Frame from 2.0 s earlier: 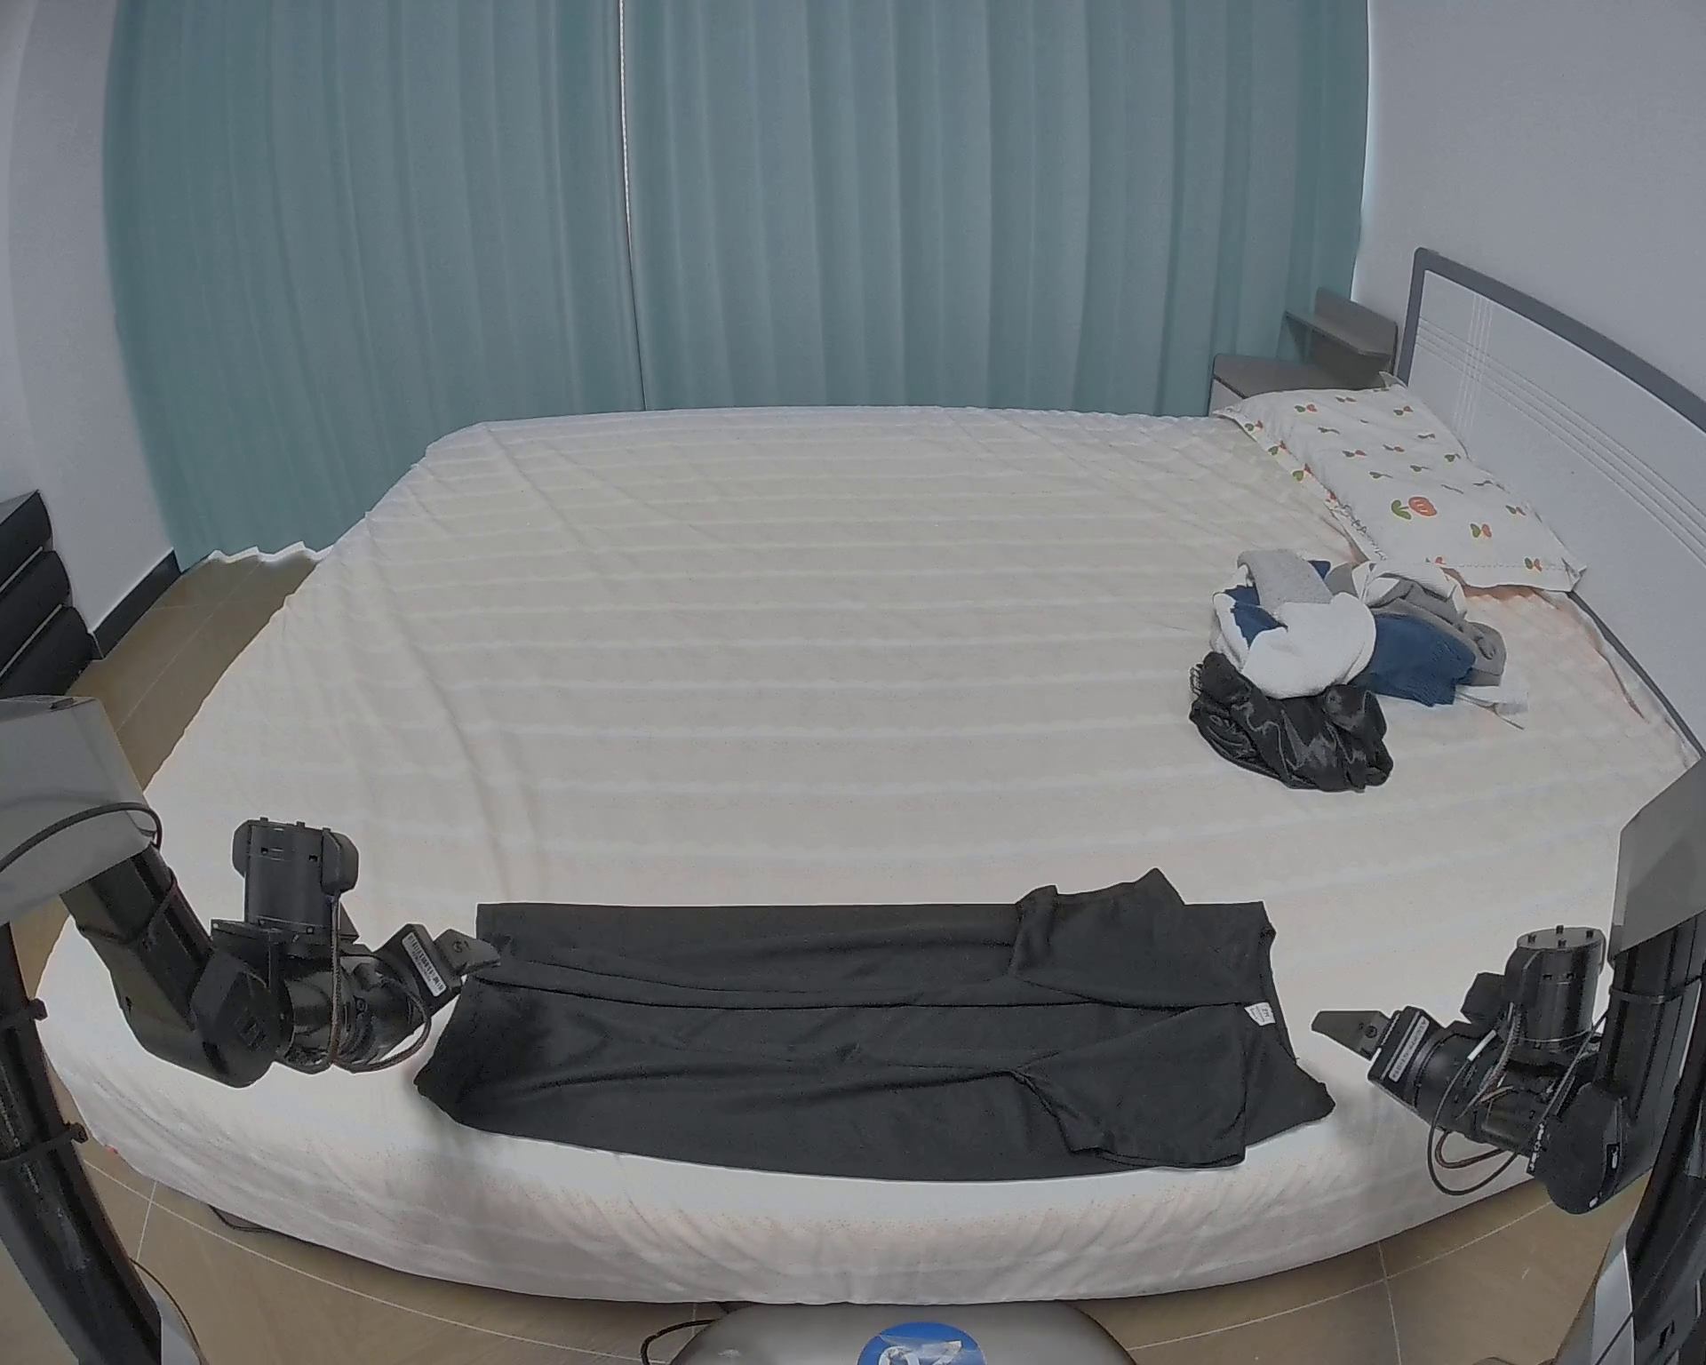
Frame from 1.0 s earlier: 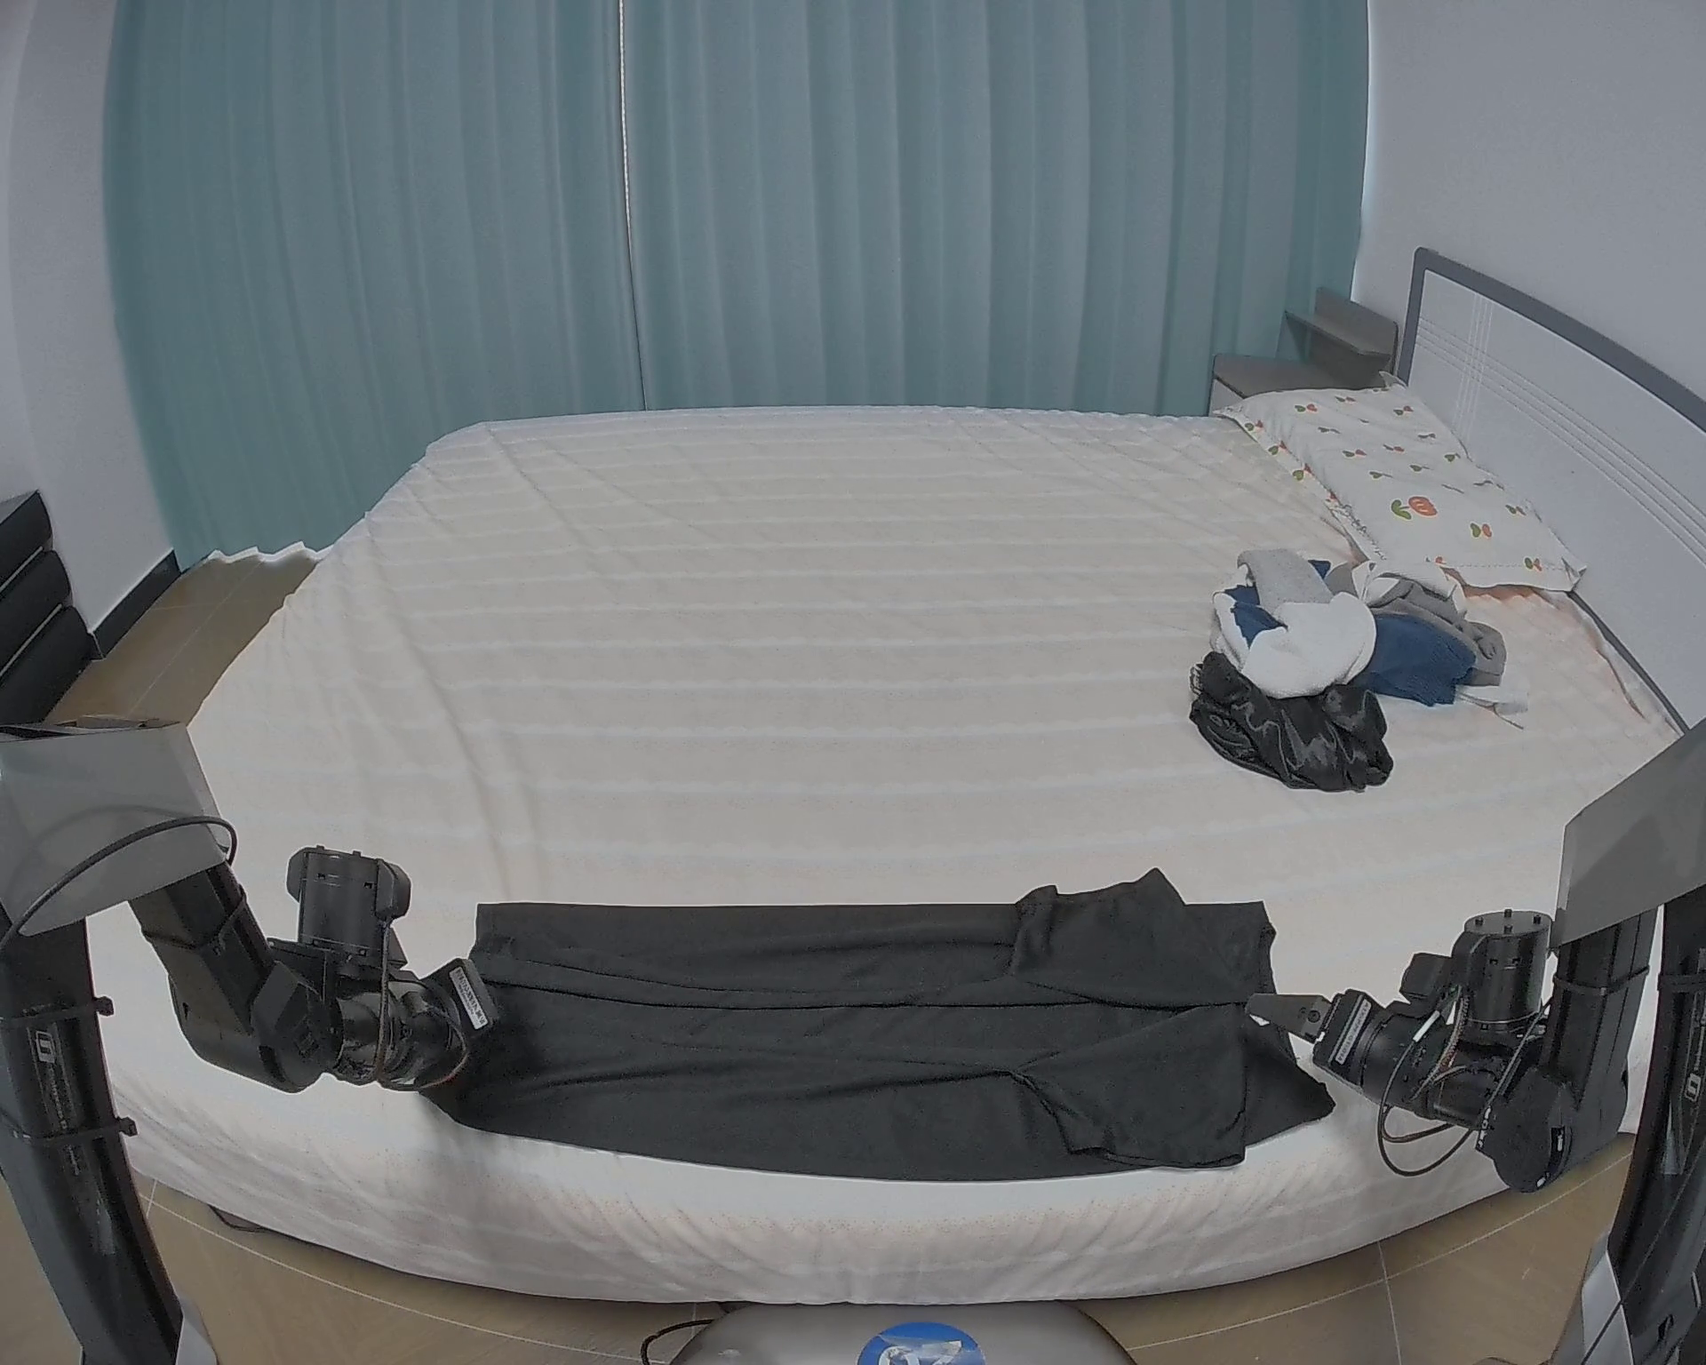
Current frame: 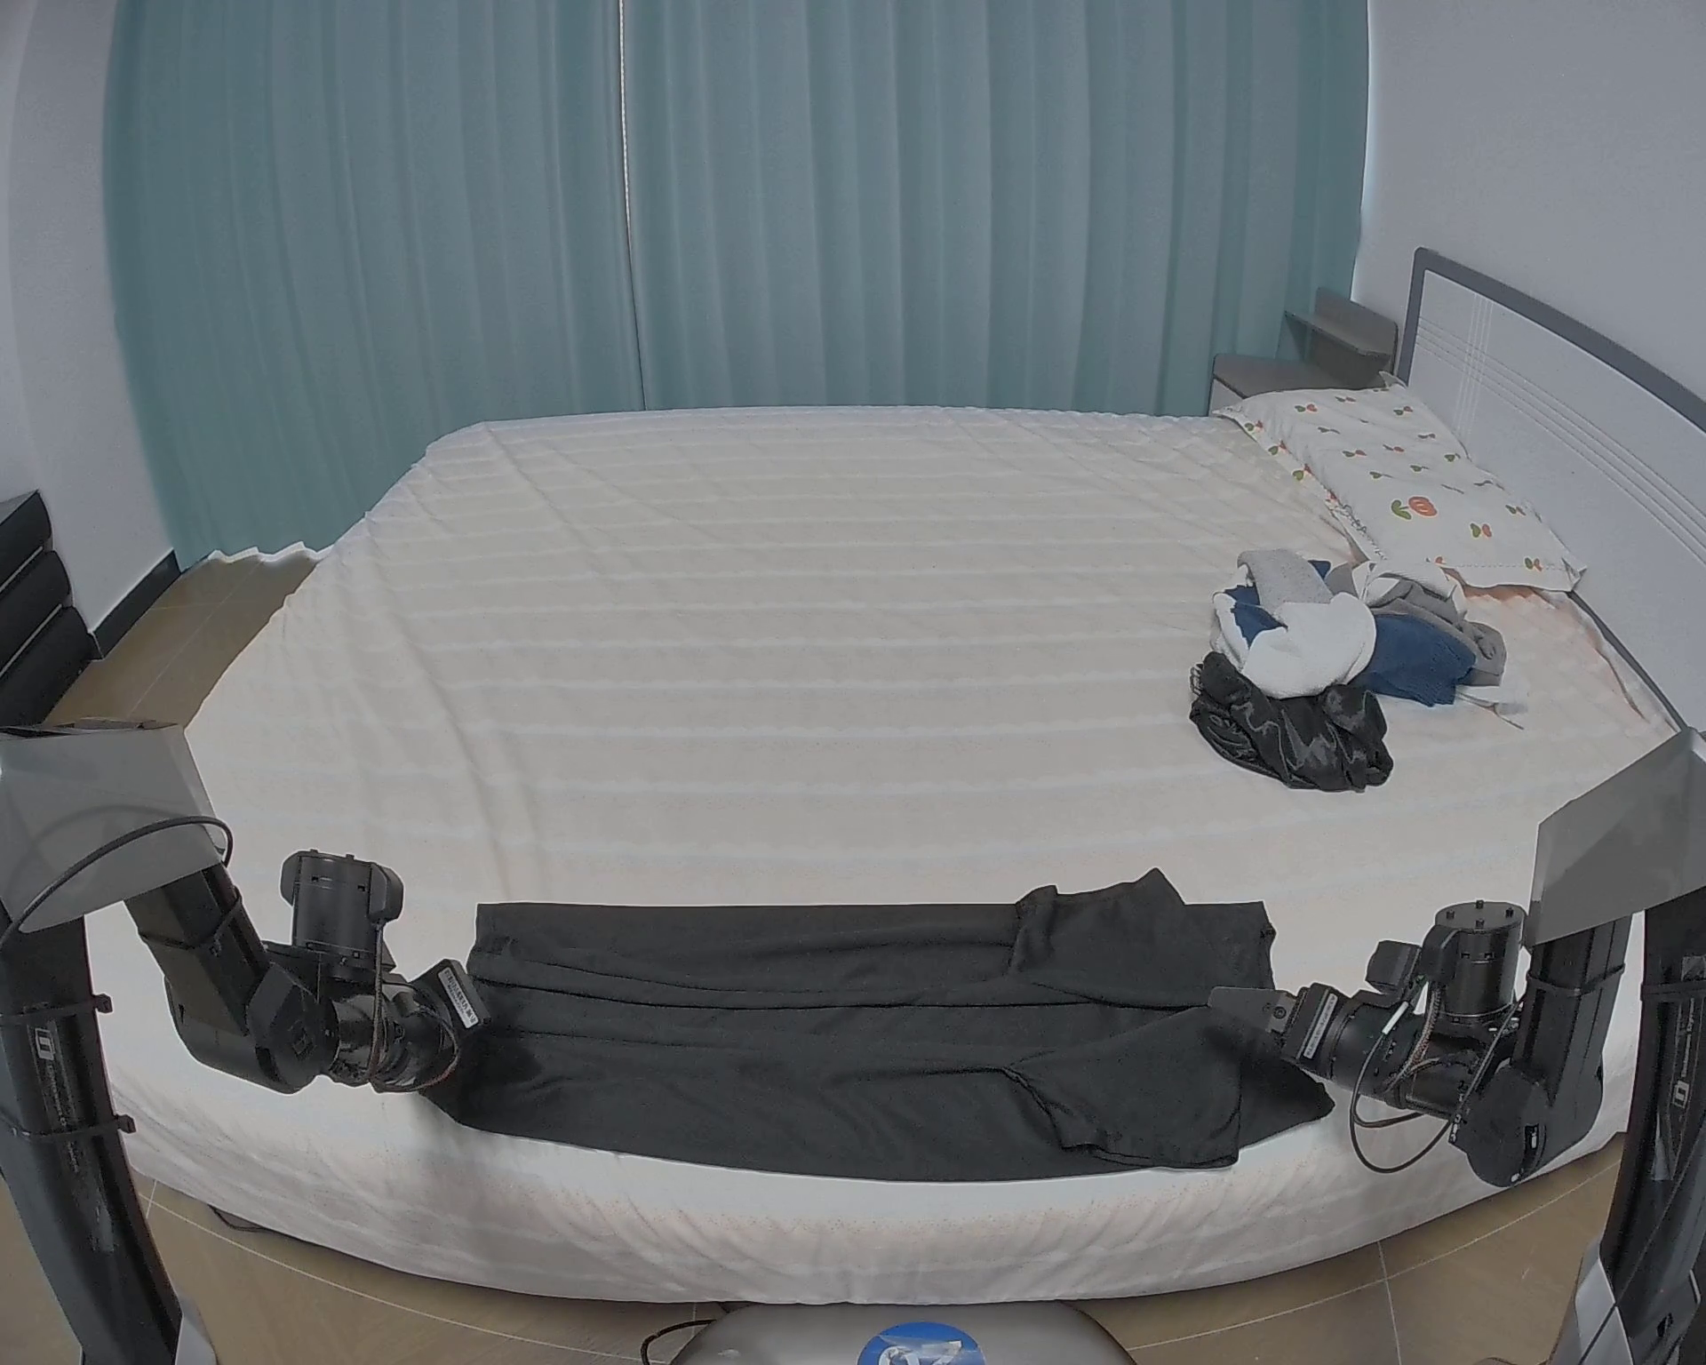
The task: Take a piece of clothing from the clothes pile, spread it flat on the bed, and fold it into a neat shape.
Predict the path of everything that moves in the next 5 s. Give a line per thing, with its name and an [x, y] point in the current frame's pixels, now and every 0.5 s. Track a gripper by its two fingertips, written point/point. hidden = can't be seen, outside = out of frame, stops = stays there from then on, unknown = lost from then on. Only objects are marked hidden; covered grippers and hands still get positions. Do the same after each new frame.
robot's left gripper: [472, 1025]/[477, 1022] [473, 1022]/[478, 1019] [473, 1021]/[478, 1017] [440, 1034]/[512, 976] [433, 991]/[499, 909] [471, 969]/[506, 935] [459, 985]/[464, 981] [426, 995]/[501, 921] [460, 963]/[531, 887] [481, 966]/[485, 961] [442, 992]/[509, 926]
robot's right gripper: [1218, 987]/[1285, 1021] [1226, 1016]/[1244, 1024] [1256, 1004]/[1260, 1006] [1247, 987]/[1269, 1000] [1268, 932]/[1318, 985] stops

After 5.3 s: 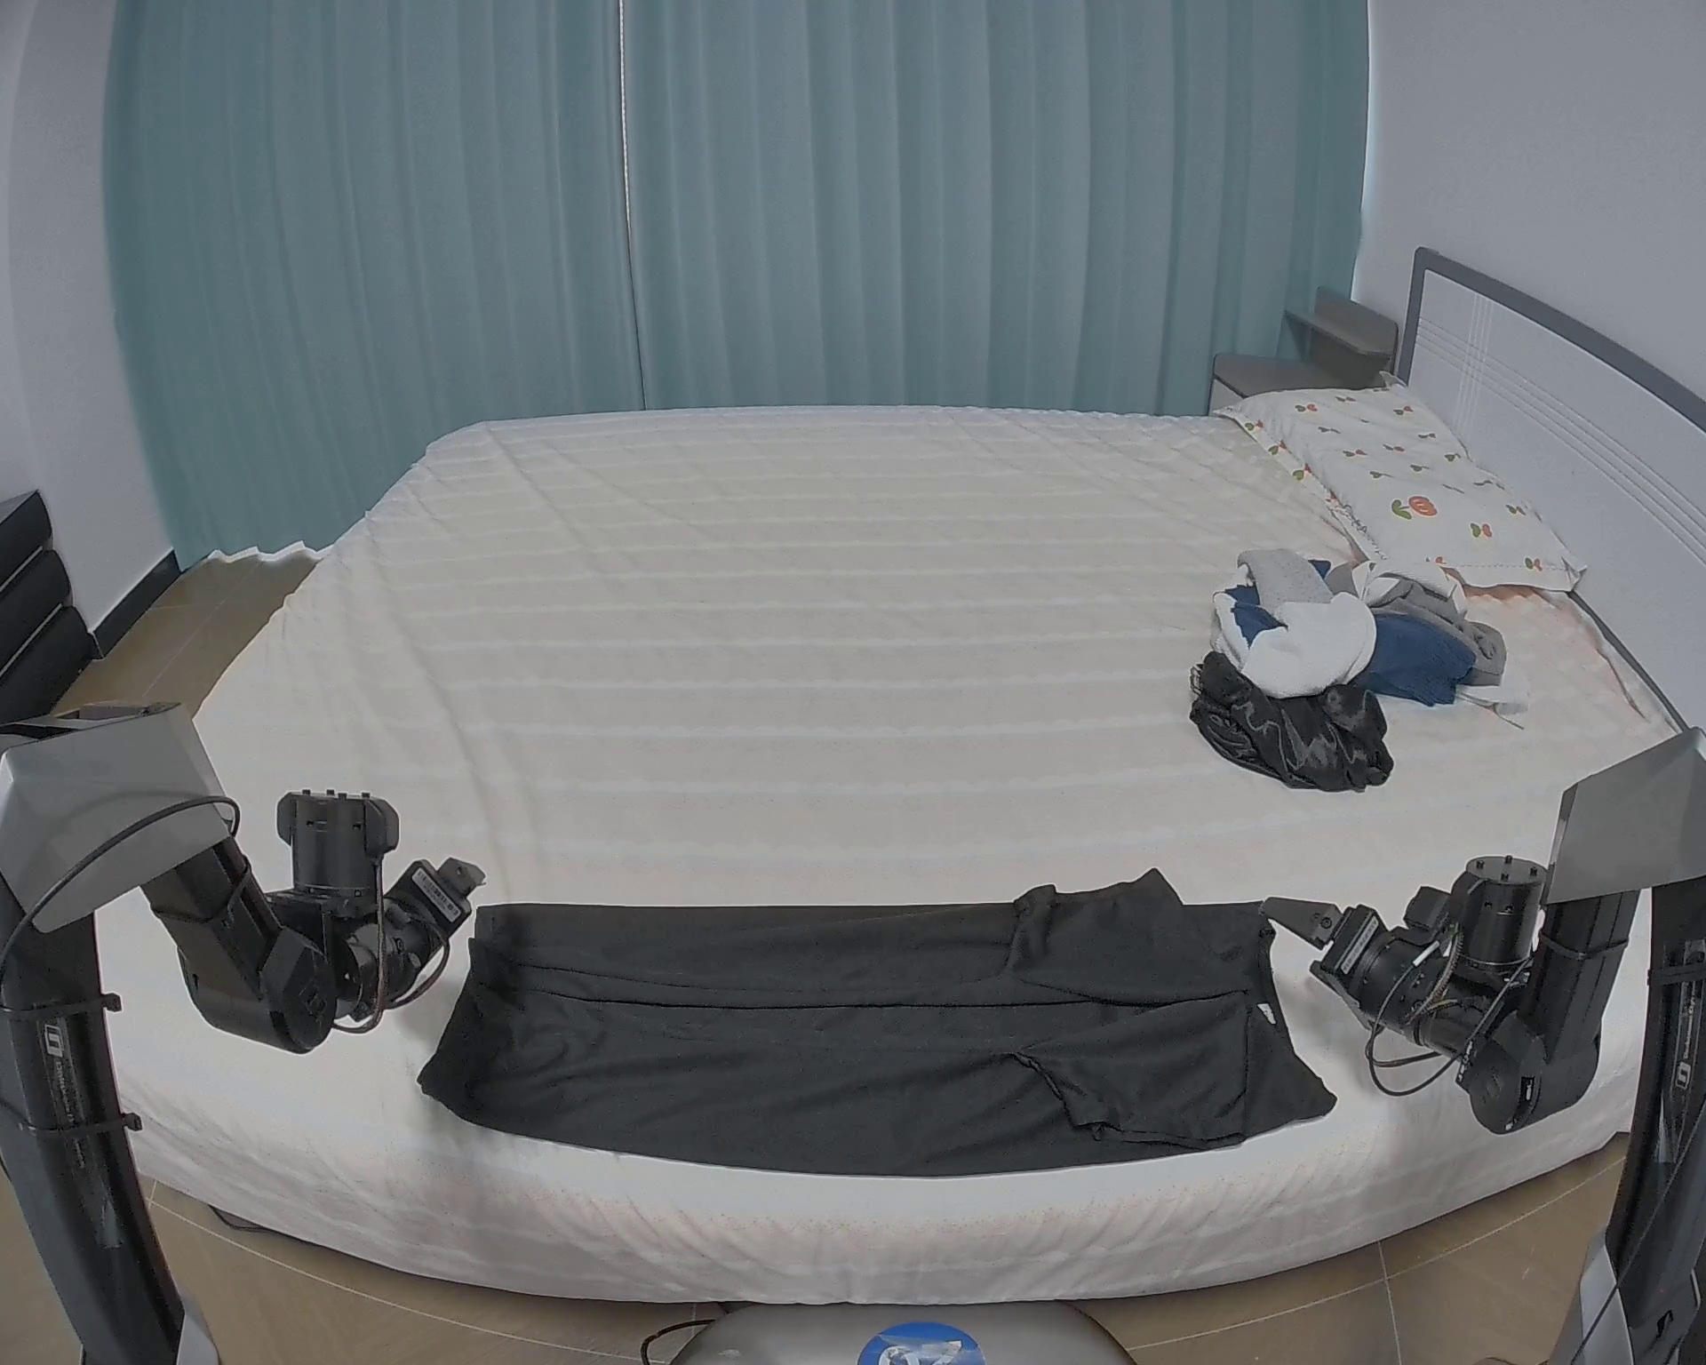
robot's left gripper: [409, 958]/[478, 878] [455, 902]/[522, 825] [478, 923]/[537, 863] [489, 901]/[493, 897] [485, 900]/[489, 895] [458, 928]/[524, 854] [499, 928]/[526, 919] [495, 942]/[522, 933] [463, 951]/[549, 924] [468, 966]/[556, 952] [468, 968]/[557, 959]
robot's right gripper: [1270, 898]/[1317, 958] [1246, 879]/[1294, 940] [1234, 898]/[1283, 958] [1249, 914]/[1253, 919] [1266, 918]/[1268, 921] [1276, 866]/[1317, 934] [1273, 871]/[1314, 939] stops

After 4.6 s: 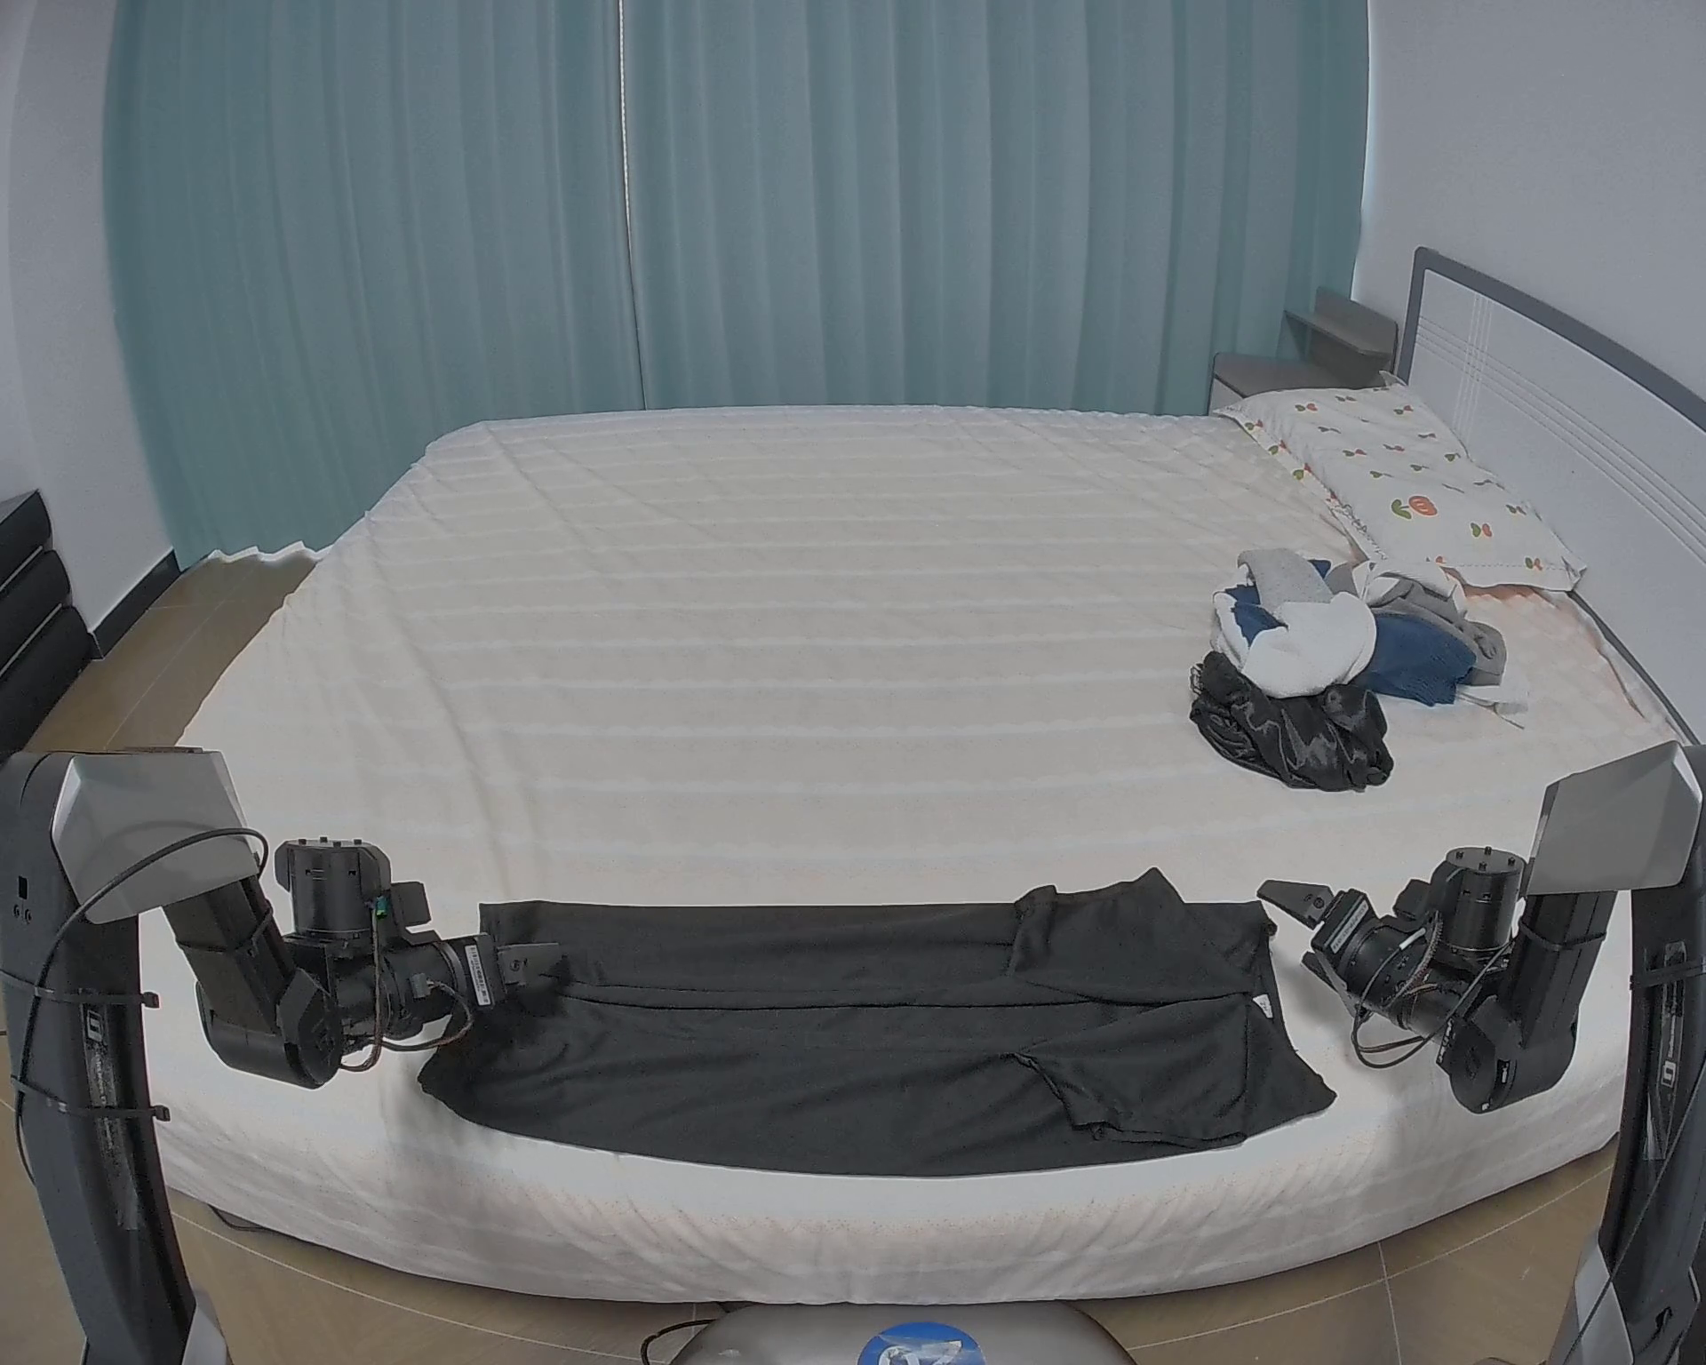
black T-shirt: [880, 1029] [880, 1029] [879, 1029] [878, 1026] [879, 1014] [881, 987] [879, 977] [846, 981] [790, 986] [752, 992] [752, 1000]
robot's left gripper: [467, 962]/[555, 949] [470, 972]/[555, 967] [506, 971]/[512, 971] [503, 949]/[510, 947] [513, 961]/[520, 960] [519, 924]/[525, 922] [571, 916]/[578, 913] [647, 893]/[655, 890] [754, 859]/[764, 855] [825, 869]/[834, 865] [876, 891]/[884, 887]

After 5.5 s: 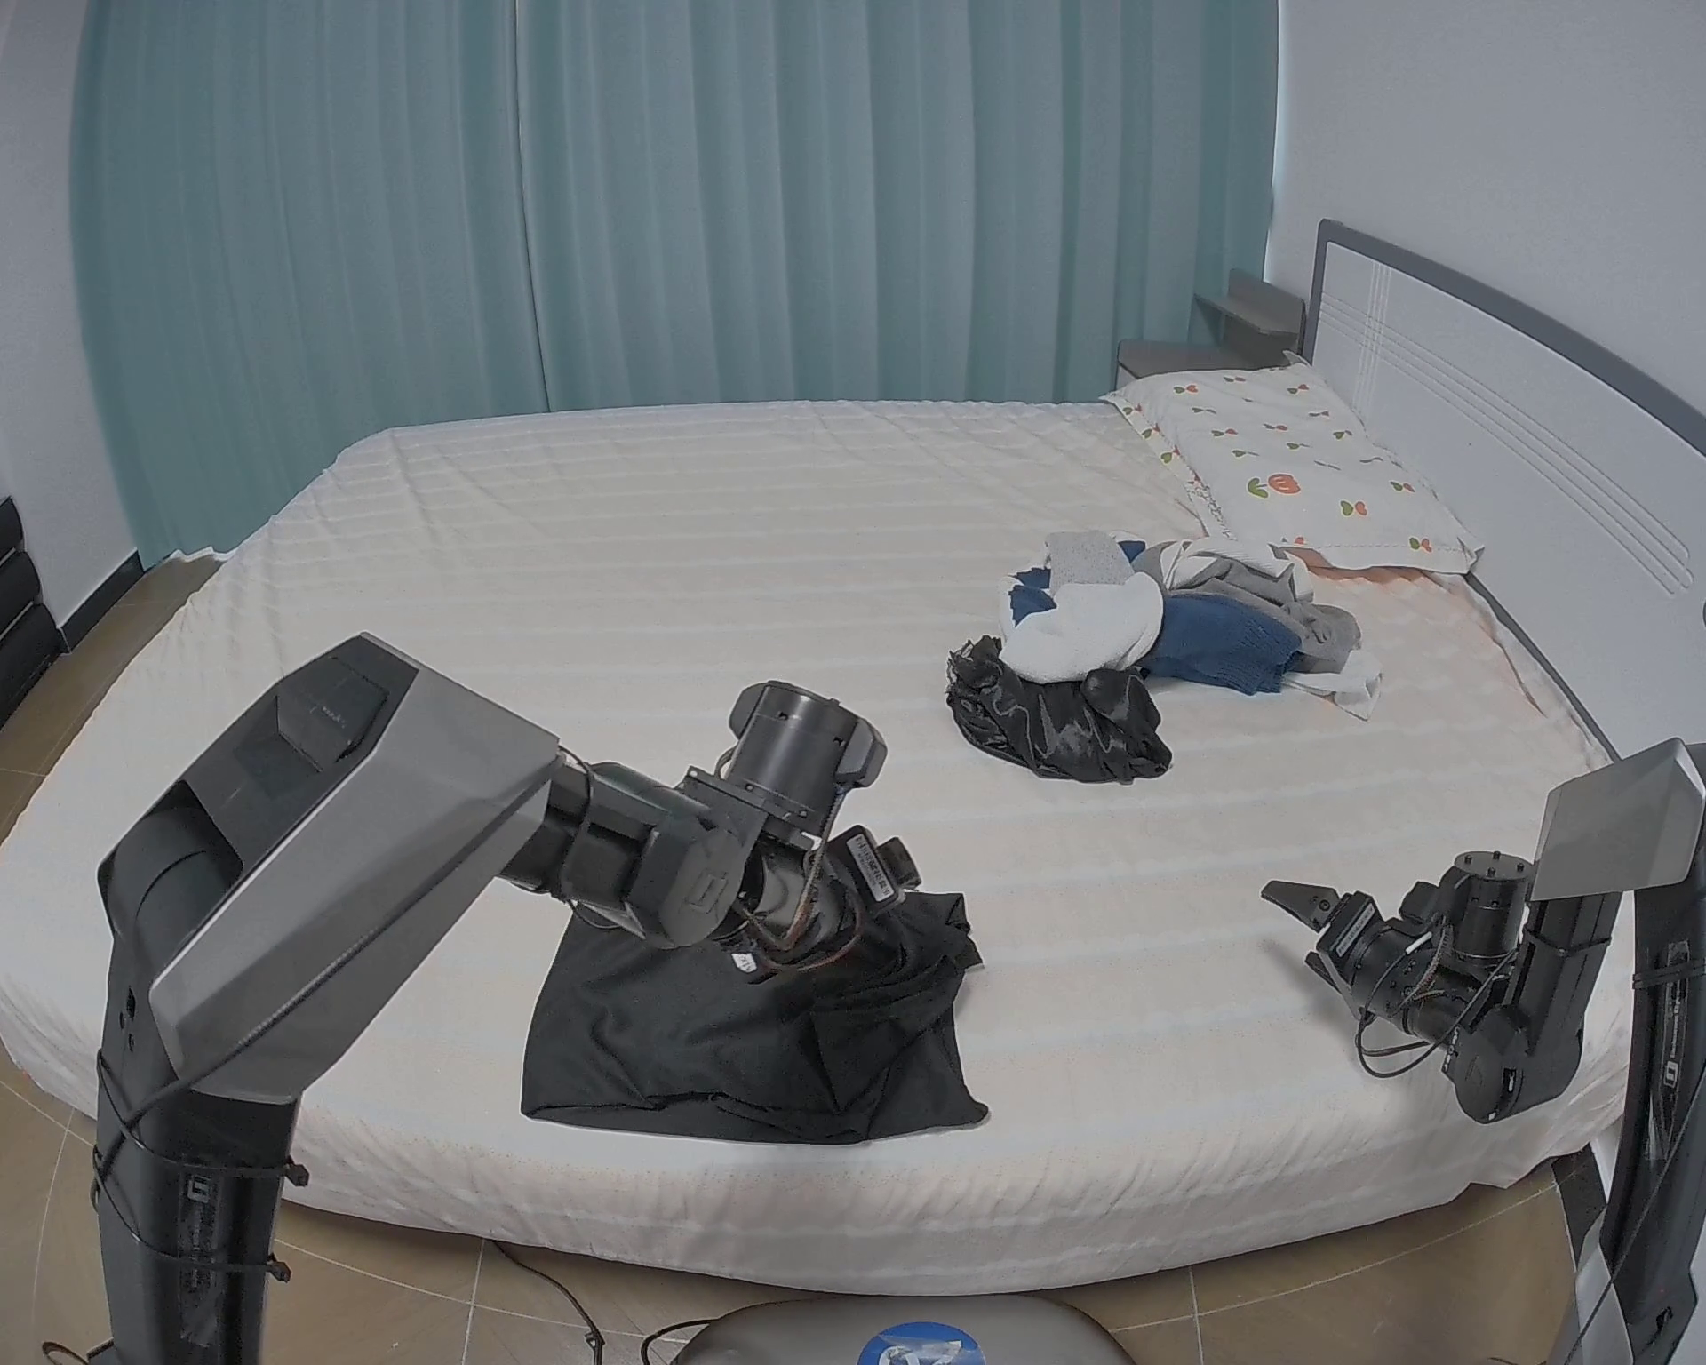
black T-shirt: [752, 1008] [764, 1008] [789, 1008] [822, 1008] [941, 1008] [1043, 1009] stops
robot's left gripper: [791, 946]/[907, 878] [621, 964]/[706, 868] [592, 957]/[645, 840] [532, 949]/[570, 829] [529, 945]/[566, 827] [530, 954]/[574, 842] [537, 966]/[584, 857] stops
robot's right gripper: [1272, 881]/[1312, 948] [1271, 883]/[1312, 950] [1270, 887]/[1312, 952] [1249, 881]/[1304, 935] [1149, 841]/[1224, 887] [1109, 847]/[1198, 865] [1134, 883]/[1192, 895] [1216, 898]/[1220, 899] [1239, 892]/[1244, 893] [1190, 847]/[1271, 873] [1158, 952]/[1256, 959]

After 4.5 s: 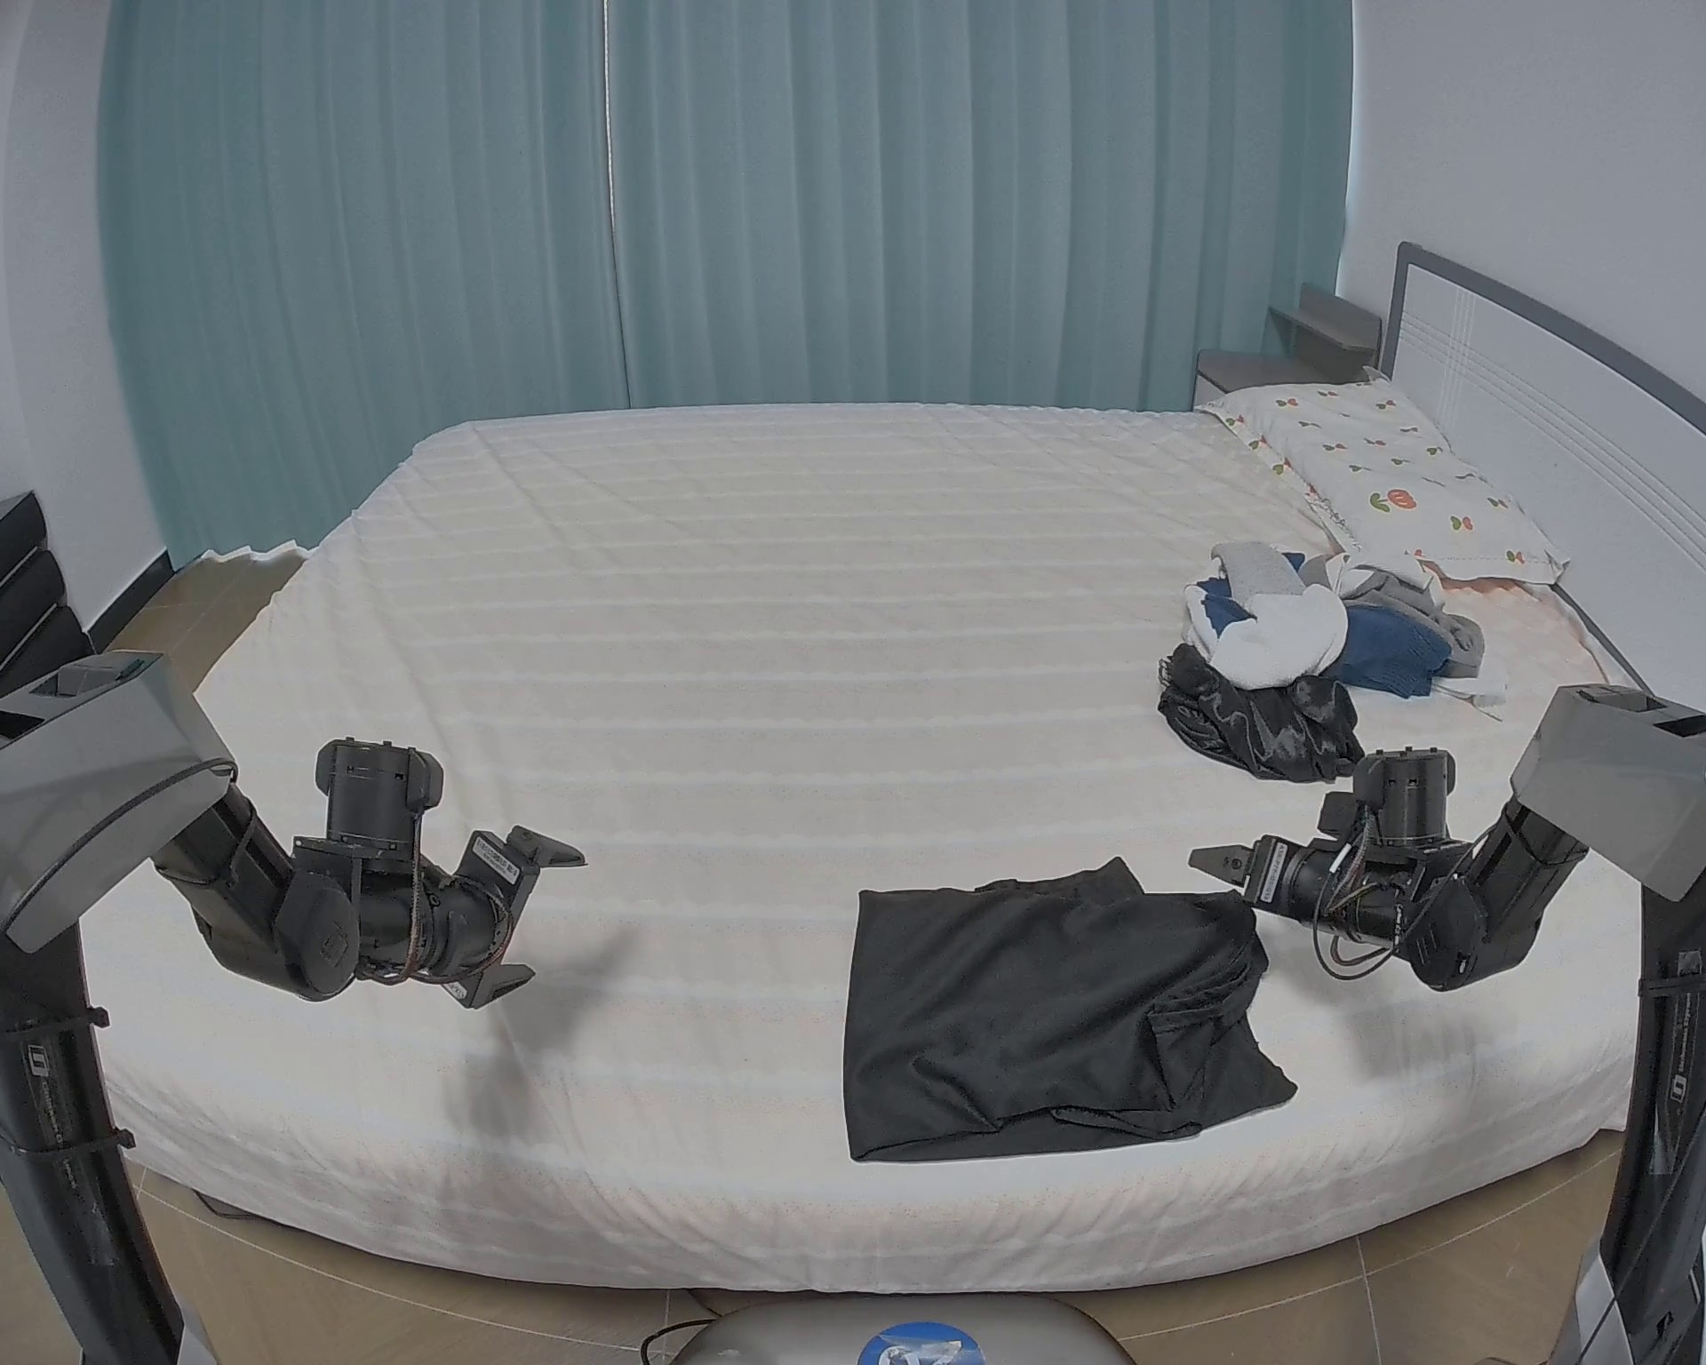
black T-shirt: [1050, 1018] [1050, 1018] [1050, 1018] [1061, 1016] [1068, 1035] [1075, 1055] [1082, 1074] stops
robot's right gripper: [1197, 849]/[1274, 876] [1162, 945]/[1259, 953] [1201, 1005]/[1230, 1003] [1276, 1040]/[1283, 1040] [1264, 1024]/[1336, 1028] [1245, 898]/[1319, 932] [1205, 916]/[1250, 946] [1242, 891]/[1245, 894] [1251, 878]/[1254, 881] [1226, 866]/[1279, 914] [1232, 903]/[1270, 933]

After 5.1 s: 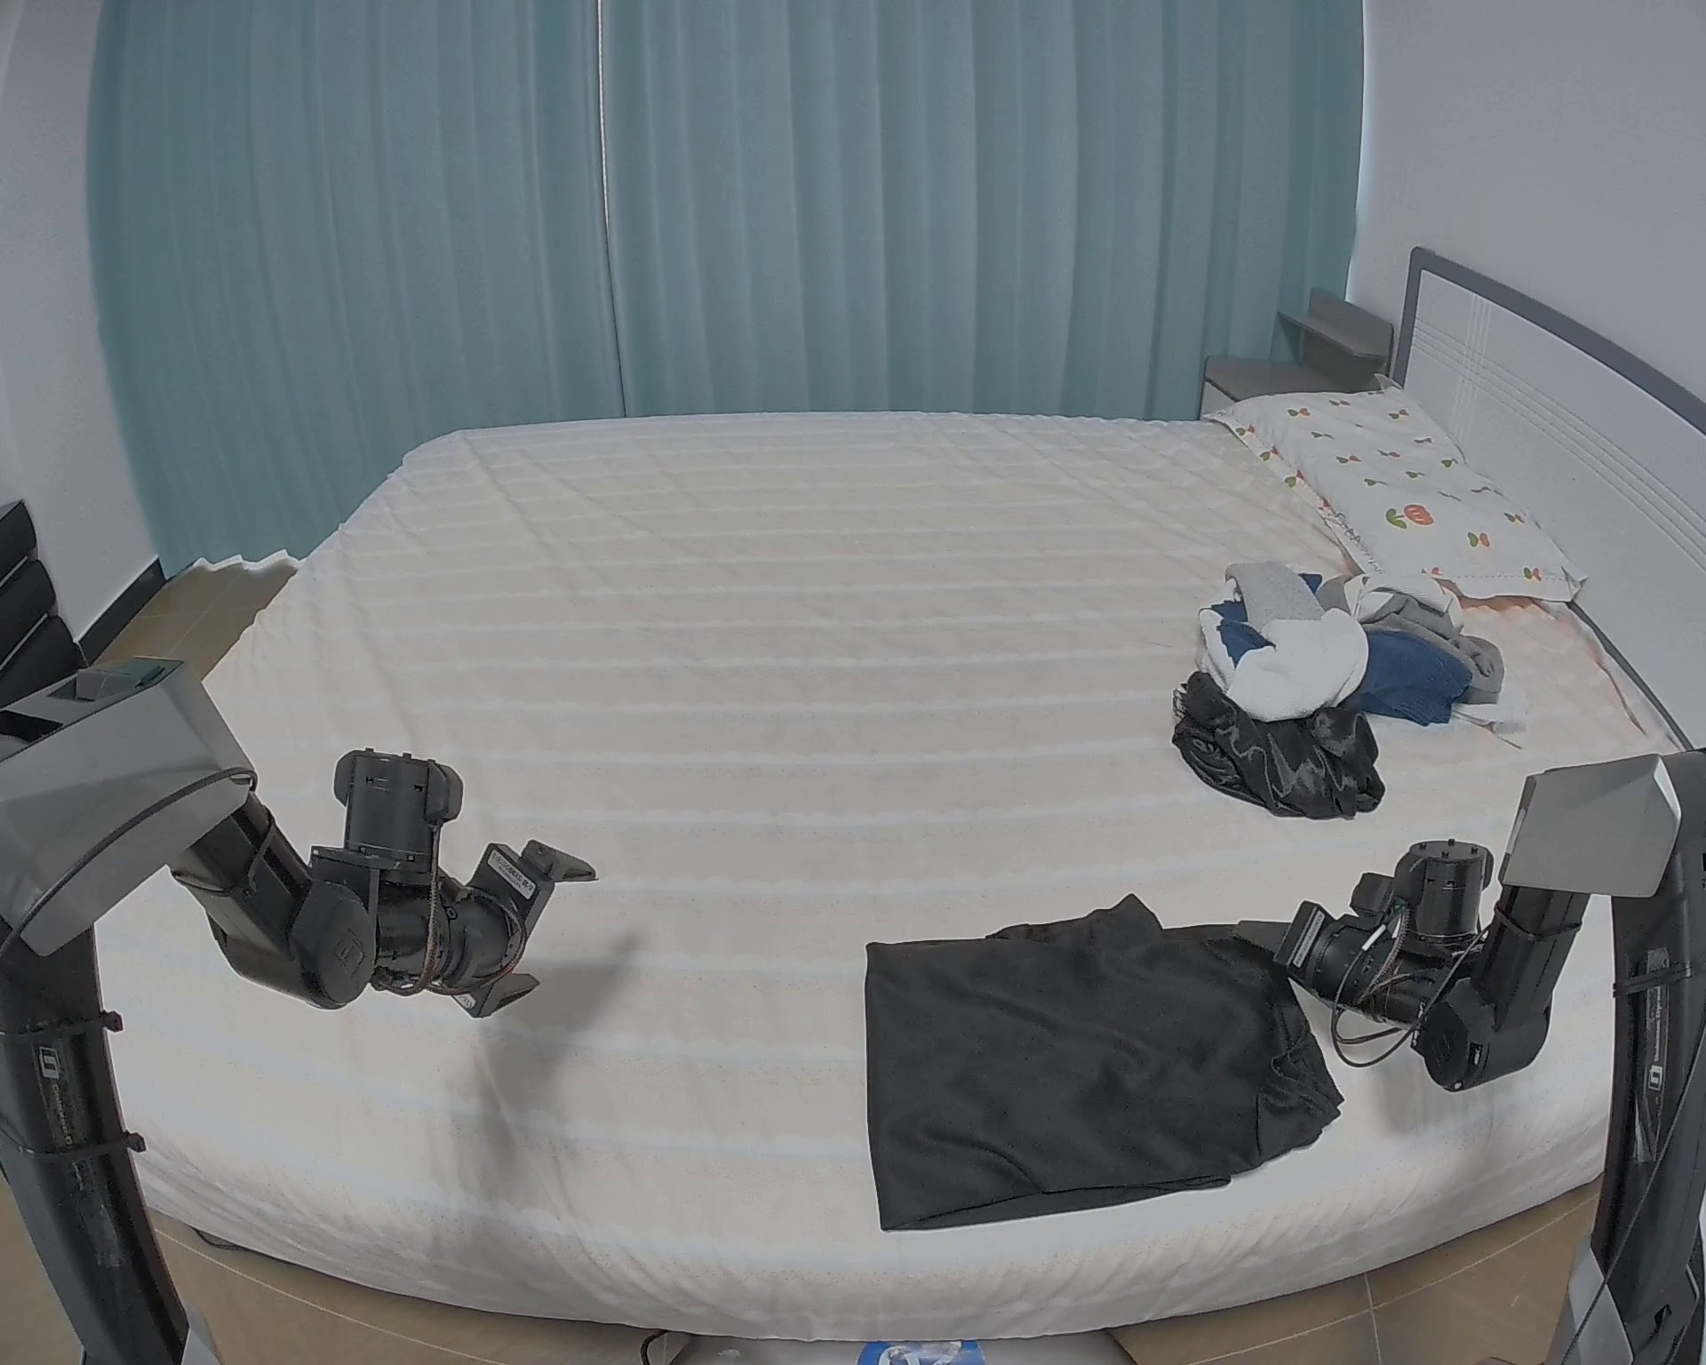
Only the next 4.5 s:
black T-shirt: [1090, 1069] [1093, 1066] [1096, 1063] [1097, 1058] [1093, 1040] [1082, 984] [1047, 981] [983, 991] [962, 1002] [962, 1002]
robot's right gripper: [1244, 917]/[1260, 930] [1265, 879]/[1268, 881] [1273, 876]/[1276, 878] [1258, 878]/[1277, 893] [1252, 887]/[1303, 930] [1258, 891]/[1307, 933] [1266, 928]/[1311, 957] [1204, 998]/[1254, 1004] [1126, 1025]/[1186, 1023] [1154, 1024]/[1208, 1028]

